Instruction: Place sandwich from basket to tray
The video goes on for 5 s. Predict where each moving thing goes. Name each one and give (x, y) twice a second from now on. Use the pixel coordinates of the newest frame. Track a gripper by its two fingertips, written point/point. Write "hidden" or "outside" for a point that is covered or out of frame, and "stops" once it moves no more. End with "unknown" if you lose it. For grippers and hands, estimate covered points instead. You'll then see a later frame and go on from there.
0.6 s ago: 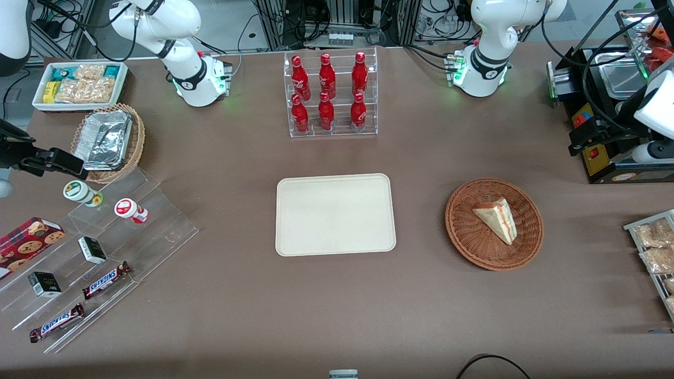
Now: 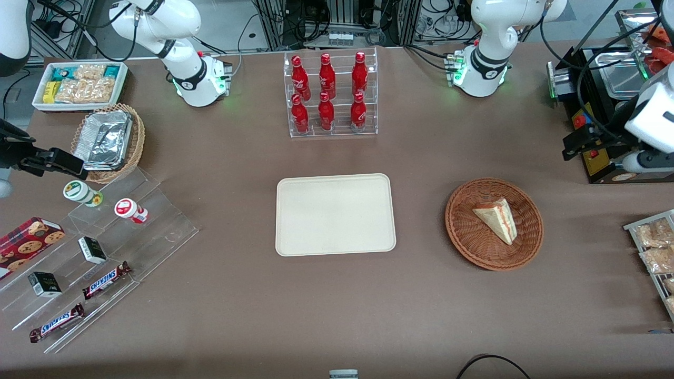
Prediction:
triangular sandwich: (498, 219) (498, 219) (498, 219) (498, 219) (498, 219) (498, 219) (497, 220) (491, 220) (487, 213) (425, 222) (372, 228)
gripper: (566, 157)/(610, 154) (544, 194)/(584, 192) (512, 213)/(546, 208) (497, 221)/(524, 209) (497, 216)/(521, 203) (491, 219)/(513, 205) (487, 219)/(506, 207) (488, 212)/(496, 208) (497, 198)/(503, 195) (417, 202)/(423, 201) (366, 212)/(372, 212)

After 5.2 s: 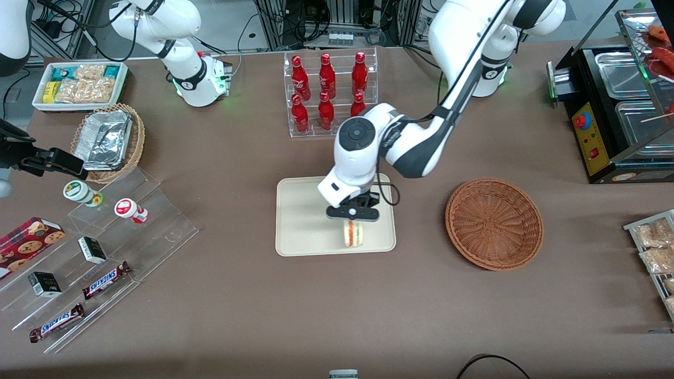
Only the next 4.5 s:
triangular sandwich: (353, 228) (342, 224) (336, 220) stops
gripper: (351, 211)/(357, 211) (336, 208)/(342, 209) (333, 206)/(339, 207) (328, 205)/(343, 206) (316, 206)/(345, 208) (332, 201)/(366, 201) (403, 203)/(441, 198) (482, 190)/(524, 189) (544, 173)/(588, 174) (569, 168)/(614, 170)

